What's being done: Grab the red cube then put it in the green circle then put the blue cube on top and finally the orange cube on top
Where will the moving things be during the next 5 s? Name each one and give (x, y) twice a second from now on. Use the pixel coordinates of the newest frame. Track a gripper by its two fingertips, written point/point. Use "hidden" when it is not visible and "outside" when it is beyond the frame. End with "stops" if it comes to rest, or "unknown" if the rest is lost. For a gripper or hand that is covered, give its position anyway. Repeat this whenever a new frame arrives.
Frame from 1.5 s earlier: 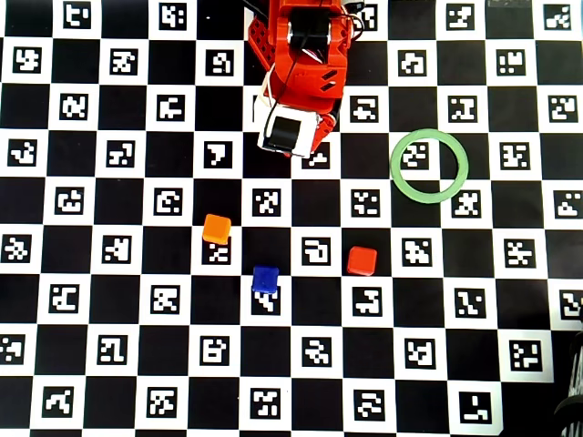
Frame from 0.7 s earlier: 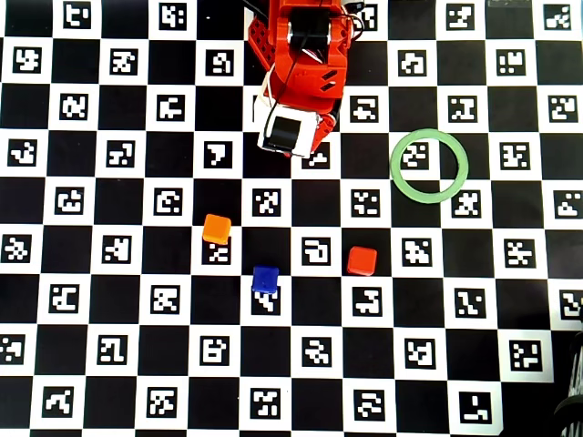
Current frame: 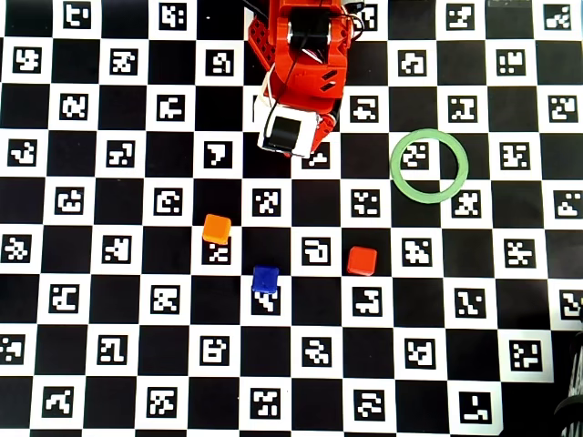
red robot gripper: (290, 156)/(286, 153) (290, 156)/(286, 153) (290, 156)/(286, 153) (290, 156)/(286, 153) (291, 157)/(285, 154) (307, 157)/(302, 151) (348, 166)/(341, 153) (366, 249)/(362, 206) (368, 276)/(367, 225) (370, 302)/(372, 244) (369, 304)/(372, 246)

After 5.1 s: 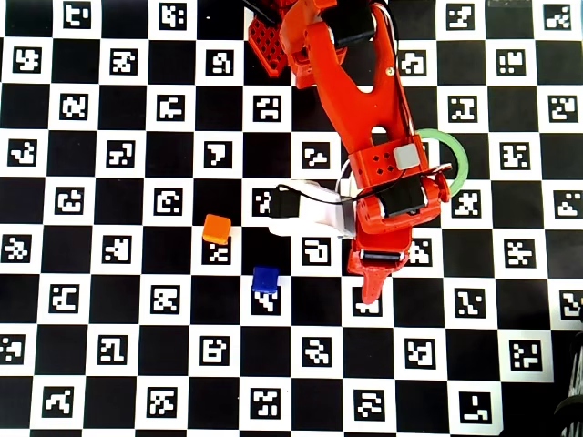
red robot gripper: (368, 303)/(372, 246) (366, 307)/(370, 248) (363, 310)/(368, 250) (361, 314)/(367, 252) (356, 316)/(366, 252) (351, 316)/(364, 252) (348, 310)/(363, 251) (350, 297)/(361, 251) (349, 274)/(358, 236) (346, 237)/(353, 199) (370, 189)/(373, 153)

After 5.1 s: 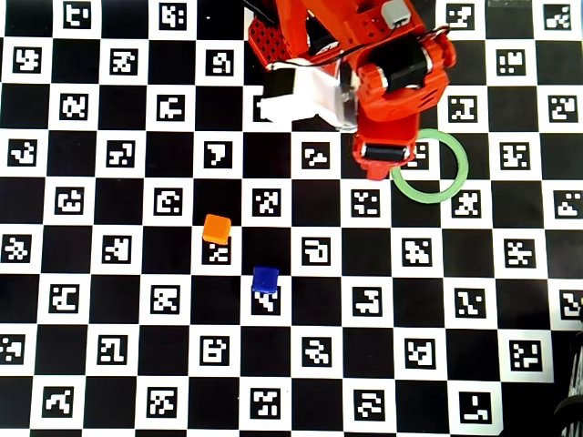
red cube: hidden hidden (455, 155) (450, 157) (443, 161) (437, 162) (433, 163) (430, 163) (428, 164) stops
red robot gripper: (376, 179)/(379, 144) (411, 179)/(411, 143) (446, 178)/(443, 143) (456, 180)/(452, 145) (448, 183)/(444, 148) (443, 185)/(439, 150) (438, 185)/(435, 150) (434, 186)/(432, 150) (432, 187)/(430, 151) stops

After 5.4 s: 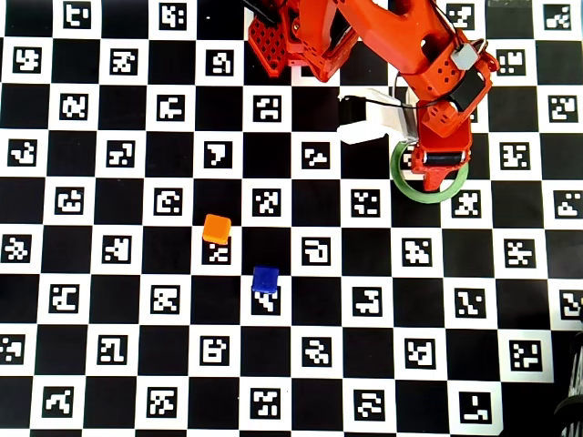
red robot gripper: (429, 192)/(431, 147) (432, 199)/(434, 146) (404, 221)/(408, 165) (377, 243)/(383, 185) (329, 275)/(335, 215) (276, 309)/(280, 249) (261, 328)/(267, 264) (261, 332)/(266, 267) (261, 334)/(266, 268) (260, 334)/(266, 268) (259, 329)/(266, 268)

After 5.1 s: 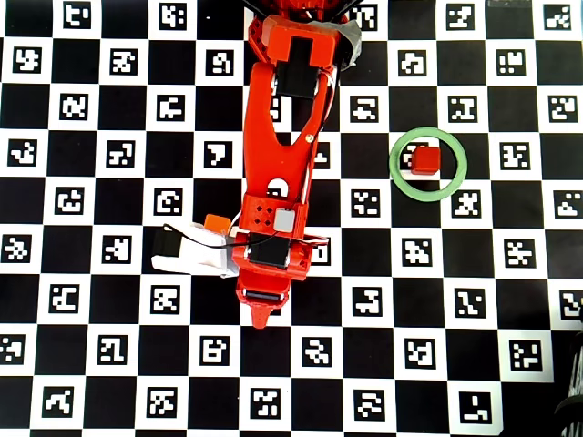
blue cube: hidden hidden hidden hidden hidden hidden (441, 148) (447, 153) (445, 157) (434, 159) (428, 159)
red robot gripper: (259, 328)/(266, 268) (260, 316)/(265, 268) (261, 305)/(265, 268) (261, 298)/(264, 267) (275, 267)/(281, 232) (336, 224)/(341, 186) (416, 188)/(416, 148) (453, 178)/(449, 141) (450, 180)/(447, 145) (438, 181)/(436, 146) (431, 182)/(431, 146)

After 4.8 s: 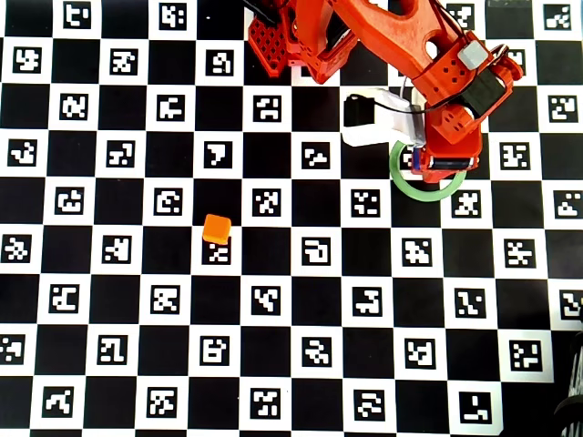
red robot gripper: (431, 182)/(430, 147) (432, 182)/(431, 146) (434, 181)/(433, 145) (435, 181)/(434, 145) (436, 178)/(435, 142) (436, 178)/(435, 142) (434, 178)/(433, 143) (432, 178)/(431, 142) (432, 187)/(433, 140) (440, 190)/(441, 133) (442, 198)/(441, 137)

